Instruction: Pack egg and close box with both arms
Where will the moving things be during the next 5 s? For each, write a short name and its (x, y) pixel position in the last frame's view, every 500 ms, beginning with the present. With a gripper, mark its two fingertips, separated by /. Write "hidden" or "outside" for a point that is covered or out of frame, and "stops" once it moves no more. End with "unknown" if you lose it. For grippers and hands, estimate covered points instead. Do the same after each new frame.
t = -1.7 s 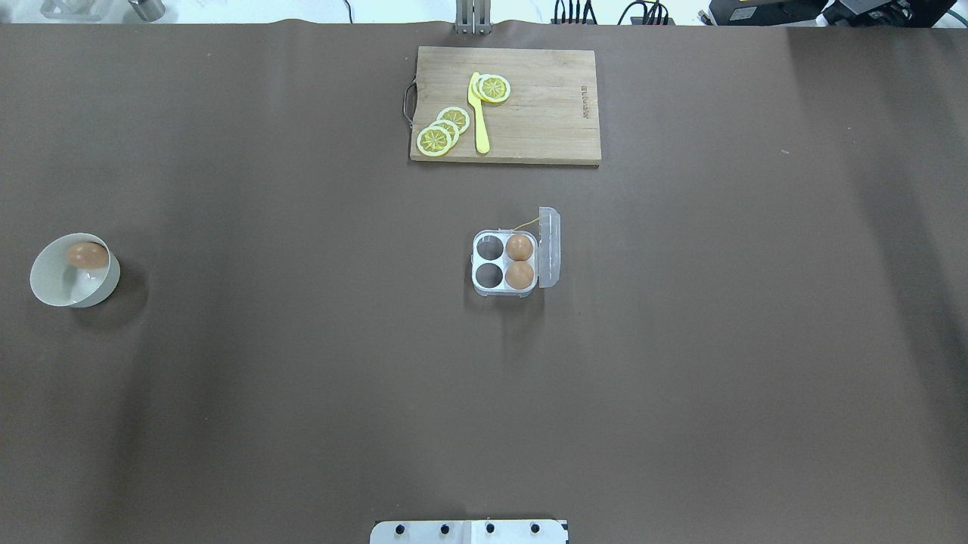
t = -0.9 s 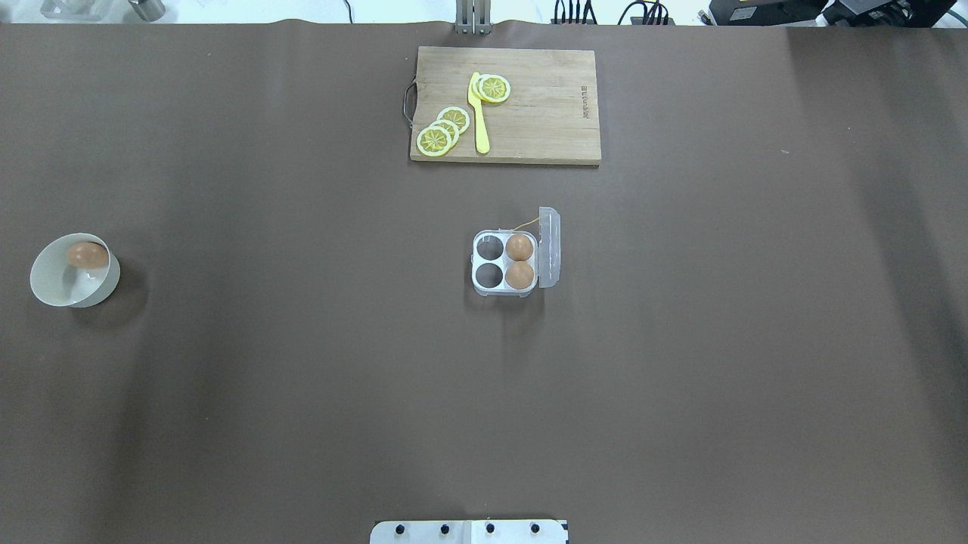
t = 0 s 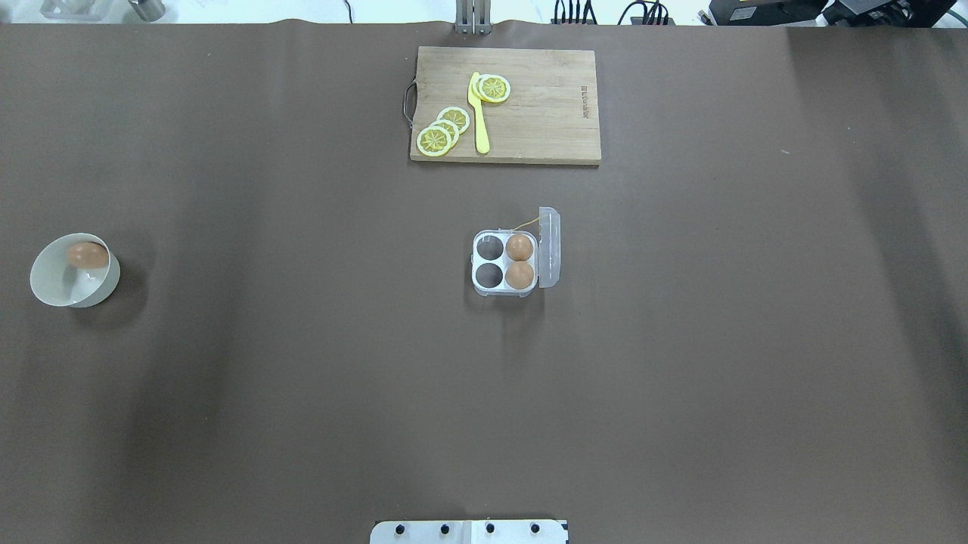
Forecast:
robot's left gripper: outside outside outside outside outside/(40, 223) (6, 248)/(58, 243) (22, 255)/(73, 255) (23, 257)/(73, 261) (39, 257)/(87, 262) (49, 255)/(95, 260) (56, 257)/(102, 262)

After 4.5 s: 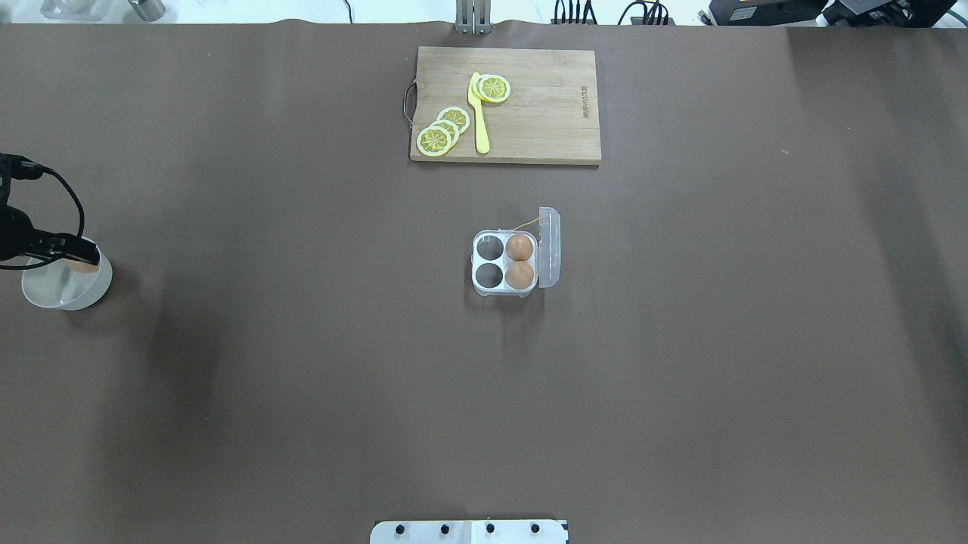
brown egg: (80, 260) (86, 259) (92, 256) (94, 255) (94, 255) (94, 255) (95, 254) (91, 257) (75, 268) (66, 242) (163, 182)
robot's left gripper: (49, 255)/(96, 260) (57, 258)/(103, 262) (64, 259)/(110, 265) (68, 260)/(110, 265) (70, 260)/(109, 265) (75, 257)/(113, 261) (77, 256)/(113, 261) (74, 258)/(109, 262) (51, 271)/(87, 276) (49, 242)/(86, 244) (181, 180)/(213, 164)

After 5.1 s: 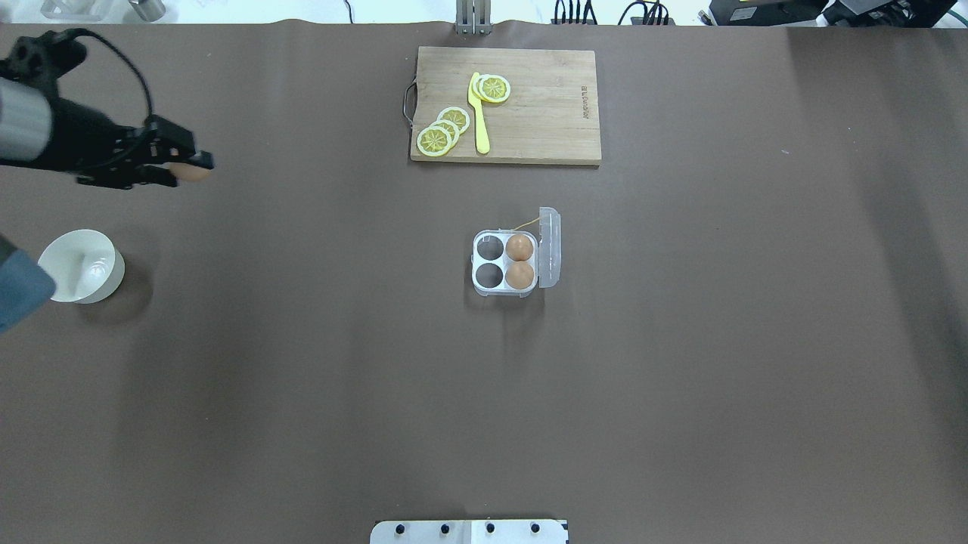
brown egg: (186, 169) (395, 218) (489, 249) (490, 255) (493, 265) (490, 274) stops
robot's left gripper: (231, 177)/(263, 159) (437, 233)/(469, 212) (472, 263)/(502, 244) (475, 268)/(504, 249) (475, 271)/(509, 249) (468, 274)/(512, 246) (434, 231)/(480, 202) (366, 189)/(414, 156) (342, 182)/(390, 146) (335, 174)/(383, 138) (333, 174)/(381, 137)
robot's right gripper: outside outside outside outside outside outside outside (932, 149)/outside (780, 180)/(805, 190) (688, 216)/(688, 216) (608, 243)/(608, 243)

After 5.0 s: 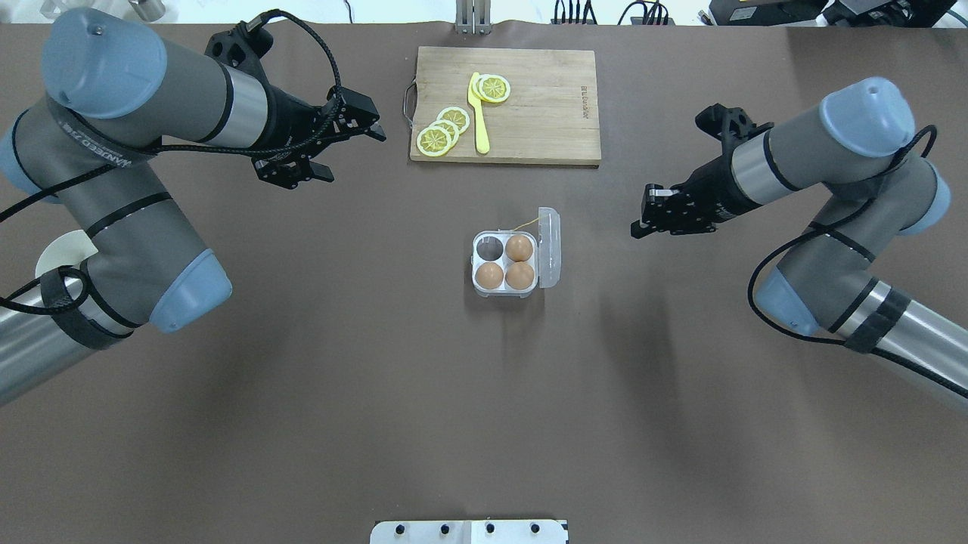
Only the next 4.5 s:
robot's left gripper: (333, 174)/(381, 137) (334, 174)/(382, 137) (333, 173)/(381, 137) (330, 175)/(377, 139) (258, 158)/(311, 141) (55, 87)/(123, 99) outside outside outside outside
robot's right gripper: (612, 241)/(612, 241) (559, 261)/(559, 261) (495, 259)/(495, 259) (509, 208)/(520, 214) (668, 120)/(712, 137) (849, 115)/(904, 114) outside outside outside outside

